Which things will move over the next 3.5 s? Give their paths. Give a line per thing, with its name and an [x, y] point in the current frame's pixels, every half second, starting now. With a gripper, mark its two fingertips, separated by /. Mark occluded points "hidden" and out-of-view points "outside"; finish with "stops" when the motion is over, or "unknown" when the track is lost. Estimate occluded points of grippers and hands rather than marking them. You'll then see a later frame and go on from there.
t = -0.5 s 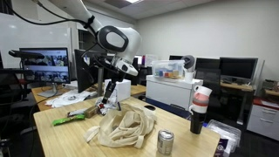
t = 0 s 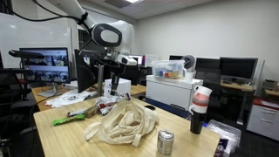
gripper: [112, 95]/[112, 95] [112, 88]/[112, 88] [115, 92]/[115, 92] [115, 99]/[114, 98] [113, 101]/[113, 100] [114, 102]/[112, 98] [117, 95]/[115, 89] [120, 87]/[119, 81]

